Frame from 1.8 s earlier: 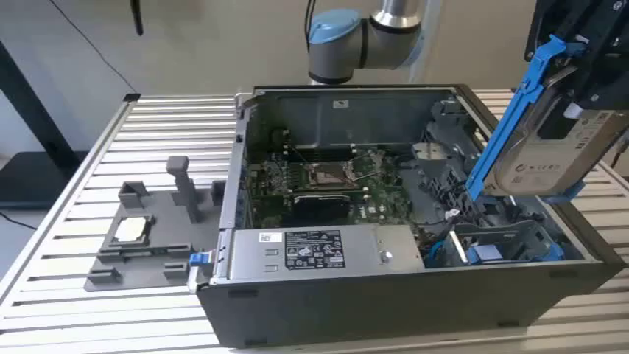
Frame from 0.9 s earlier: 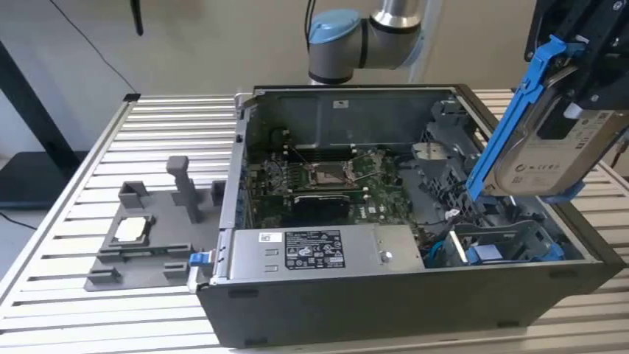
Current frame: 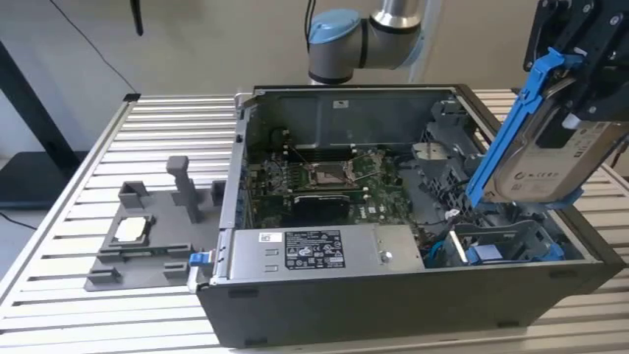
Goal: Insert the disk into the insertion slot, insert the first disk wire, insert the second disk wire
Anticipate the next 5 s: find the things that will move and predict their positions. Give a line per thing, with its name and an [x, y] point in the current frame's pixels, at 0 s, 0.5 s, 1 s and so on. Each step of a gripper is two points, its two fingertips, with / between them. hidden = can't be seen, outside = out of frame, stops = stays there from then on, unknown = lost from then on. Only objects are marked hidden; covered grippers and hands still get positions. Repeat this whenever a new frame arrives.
hard disk in blue caddy: [556, 138] [554, 146] [551, 153] [549, 158] [546, 164] [543, 169] [541, 175] [538, 180] [536, 184] [534, 187] [532, 191]
gripper: [533, 127]/[548, 142] [532, 137]/[547, 152] [530, 143]/[544, 158] [527, 148]/[541, 164] [525, 153]/[540, 169] [523, 160]/[537, 176] [519, 166]/[533, 182] [515, 172]/[528, 187] [512, 175]/[525, 190] [511, 177]/[523, 193] [511, 180]/[523, 196]

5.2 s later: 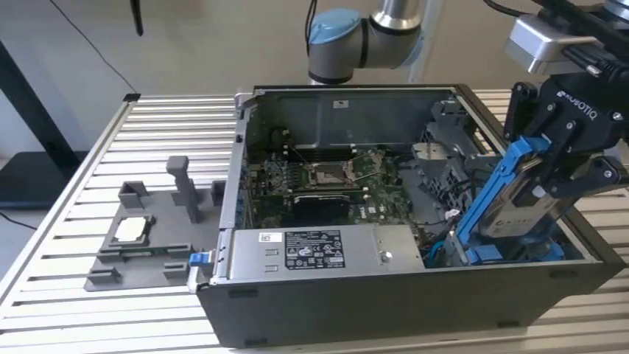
hard disk in blue caddy: [532, 193] [528, 199] [524, 206] [513, 220] [503, 233] [493, 247] [485, 259] stops
gripper: [510, 183]/[522, 199] [507, 189]/[519, 204] [504, 194]/[515, 210] [502, 196]/[514, 212] [502, 196]/[513, 212] [500, 191]/[517, 217] [498, 189]/[520, 219] [500, 183]/[521, 212] [500, 177]/[521, 206] [504, 171]/[524, 199] [510, 170]/[532, 197]

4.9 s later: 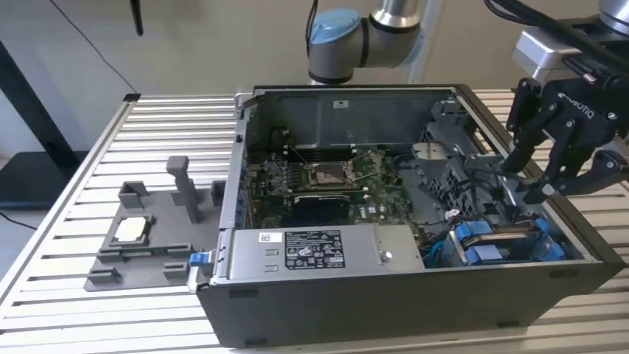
gripper: [509, 170]/[530, 198] [518, 170]/[539, 197] [520, 170]/[542, 197] [520, 170]/[543, 197] [524, 177]/[536, 191] [526, 179]/[534, 189] [527, 181]/[532, 187] [527, 181]/[532, 187] [526, 183]/[530, 188] [524, 187]/[528, 192] [522, 192]/[527, 198]

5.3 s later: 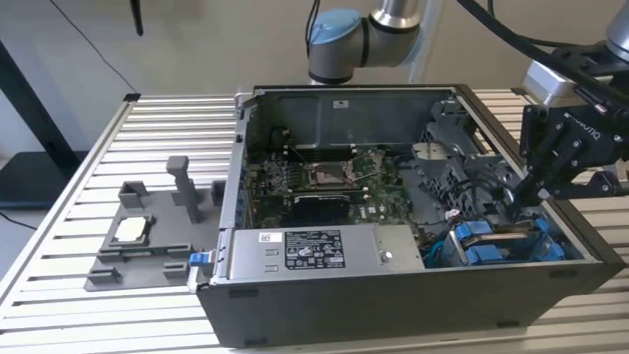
gripper: [522, 195]/[526, 201] [522, 201]/[527, 207] [522, 206]/[526, 212] [522, 209]/[526, 215] [522, 211]/[526, 217] stops

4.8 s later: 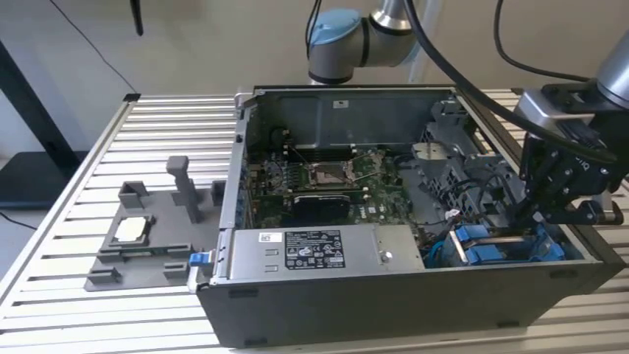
gripper: [520, 215]/[523, 221] [520, 216]/[524, 222] [520, 216]/[524, 222] [521, 217]/[525, 223] [519, 218]/[523, 224] [518, 220]/[522, 225] [517, 221]/[520, 227] [516, 221]/[520, 227] [516, 221]/[520, 227] [518, 214]/[525, 224] [525, 200]/[536, 216]

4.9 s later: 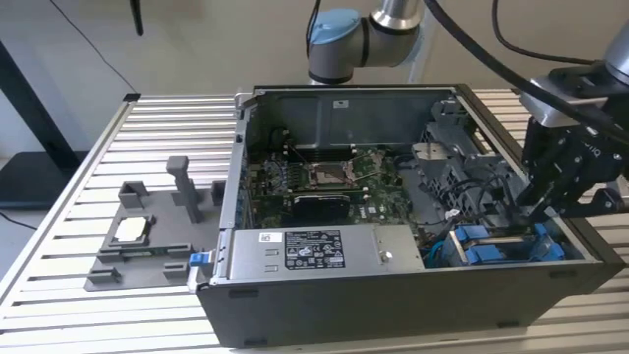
gripper: [523, 203]/[534, 218] [528, 192]/[539, 207] [518, 186]/[529, 201] [502, 177]/[511, 192] [493, 177]/[502, 191] [488, 181]/[499, 194] [483, 177]/[493, 190] [483, 177]/[493, 190] stops

